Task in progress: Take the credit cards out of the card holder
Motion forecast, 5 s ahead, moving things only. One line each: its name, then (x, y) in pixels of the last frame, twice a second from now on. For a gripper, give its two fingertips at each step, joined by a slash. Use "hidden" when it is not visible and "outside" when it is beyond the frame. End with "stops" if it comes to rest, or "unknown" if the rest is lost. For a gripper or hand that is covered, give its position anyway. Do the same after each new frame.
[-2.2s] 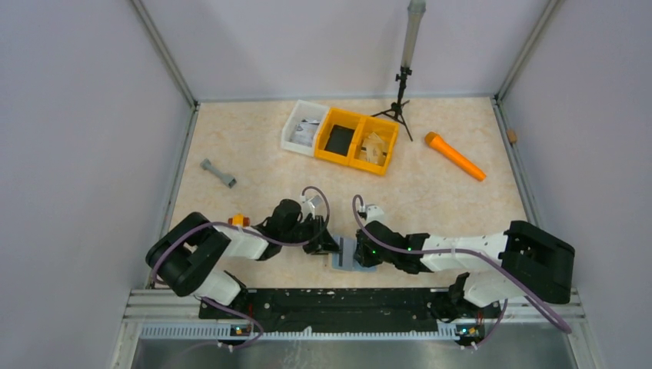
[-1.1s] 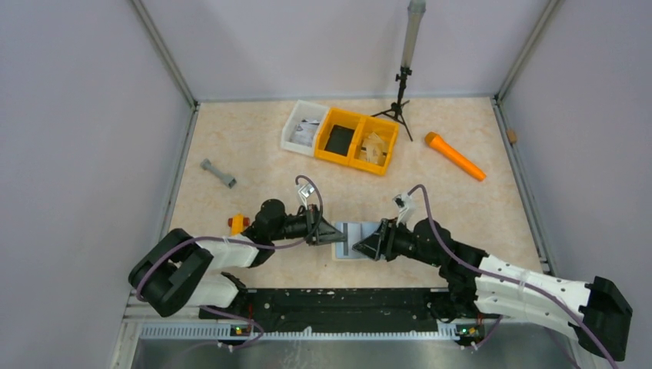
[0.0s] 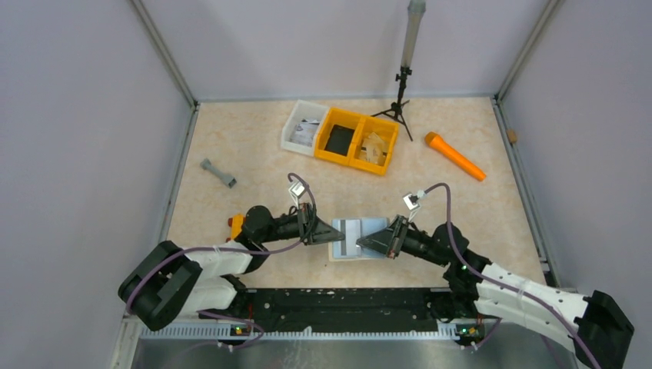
light blue card holder: (360, 239) (359, 240) (357, 243) (356, 242) (355, 241) (352, 237) (333, 232) (317, 232) (306, 232) stops
silver credit card with black stripe: (348, 237) (348, 239) (347, 241) (348, 240) (350, 239) (357, 235) (362, 223) hidden hidden hidden hidden
robot's left gripper: (343, 235)/(343, 235) (343, 236)/(343, 236) (342, 238)/(342, 238) (342, 239)/(342, 239) (342, 239)/(342, 239) (338, 233)/(338, 233) (323, 227)/(323, 227) (296, 230)/(296, 230) stops
robot's right gripper: (359, 239)/(359, 239) (363, 237)/(364, 237) (356, 239)/(357, 239) (357, 239)/(357, 239) (360, 238)/(360, 238) (367, 236)/(367, 236) (372, 224)/(372, 224) (340, 166)/(340, 166) (315, 124)/(315, 124) (302, 115)/(302, 115) (302, 123)/(302, 123)

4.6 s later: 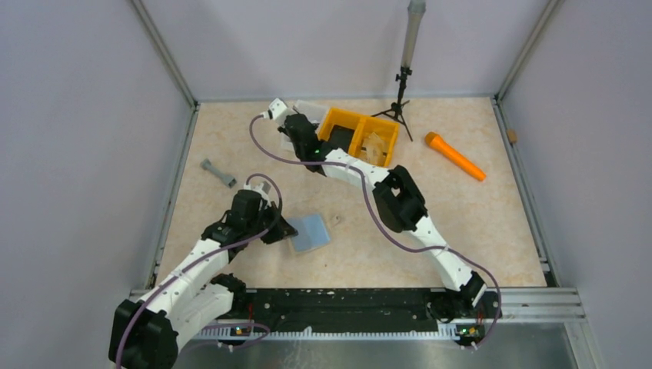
light blue card holder: (309, 233) (309, 233) (310, 233) (312, 236) (324, 242) (332, 251) (337, 252) stops
robot's left gripper: (295, 231)/(295, 231) (297, 232)/(297, 232) (297, 233)/(297, 233) (298, 234)/(298, 234) (310, 238)/(310, 238) (318, 249)/(319, 248) (321, 246)/(325, 245) (323, 246)/(324, 245) (326, 248)/(327, 248) (321, 248)/(323, 247) (320, 248)/(322, 248)
robot's right gripper: (300, 119)/(300, 119) (302, 126)/(302, 126) (299, 132)/(302, 129) (310, 127)/(319, 121) (345, 204)/(359, 199) (338, 243)/(351, 239) (327, 257)/(339, 253) (323, 256)/(335, 253) (330, 257)/(333, 256) (343, 253)/(356, 251) (335, 256)/(352, 251)

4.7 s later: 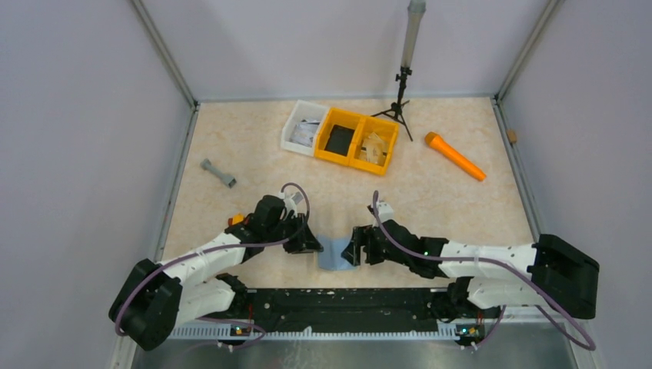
robot's right gripper: (343, 253)/(362, 249) (326, 259)/(343, 254) (322, 259)/(332, 256) (331, 256)/(333, 255) (345, 250)/(346, 250) (353, 252)/(369, 249) (326, 257)/(342, 252) (330, 258)/(339, 254) (346, 252)/(350, 251) (340, 254)/(358, 247) (345, 255)/(347, 254)

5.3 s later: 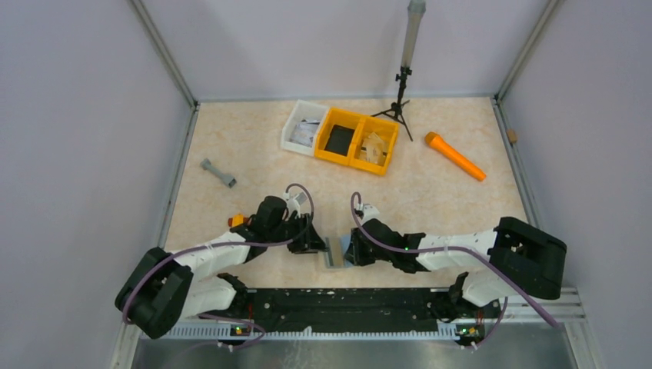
light blue card holder: (343, 251) (344, 250) (348, 244) (350, 241) (351, 241) (351, 241) (349, 247) (346, 254) (346, 258) stops
robot's left gripper: (323, 249)/(328, 247) (326, 248)/(326, 248) (334, 241)/(334, 241) (333, 238)/(333, 238) (333, 235)/(333, 235) (334, 235)/(334, 235) (335, 240)/(335, 240) (331, 244)/(331, 244) (329, 249)/(330, 249) (330, 250)/(330, 250) (337, 247)/(337, 247)
robot's right gripper: (345, 255)/(347, 255) (349, 256)/(351, 256) (347, 249)/(353, 248) (346, 251)/(349, 250) (351, 248)/(352, 248) (351, 247)/(352, 247) (353, 236)/(354, 236) (351, 247)/(356, 246) (346, 255)/(350, 254) stops

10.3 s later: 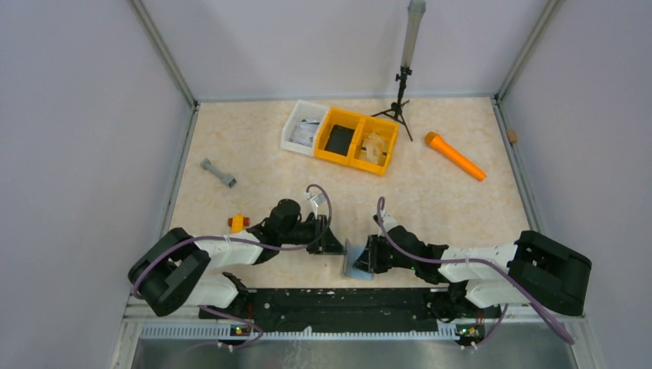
light blue card holder: (359, 260) (360, 261) (361, 262) (358, 260) (353, 256) (351, 256) (347, 256) (343, 256) stops
robot's left gripper: (344, 251)/(347, 251) (345, 252)/(346, 252) (345, 253)/(345, 253) (344, 250)/(344, 250) (339, 247)/(339, 247) (342, 247)/(342, 247) (329, 249)/(331, 248) (303, 244)/(316, 244) (332, 242)/(337, 242) (338, 254)/(342, 254) (336, 258)/(343, 258)
robot's right gripper: (354, 264)/(356, 264) (354, 263)/(356, 263) (354, 263)/(356, 263) (365, 263)/(368, 263) (369, 263)/(369, 263) (366, 259)/(367, 259) (356, 259)/(363, 257) (358, 258)/(373, 257) (365, 254)/(384, 255) (365, 253)/(382, 254) (363, 257)/(379, 256)

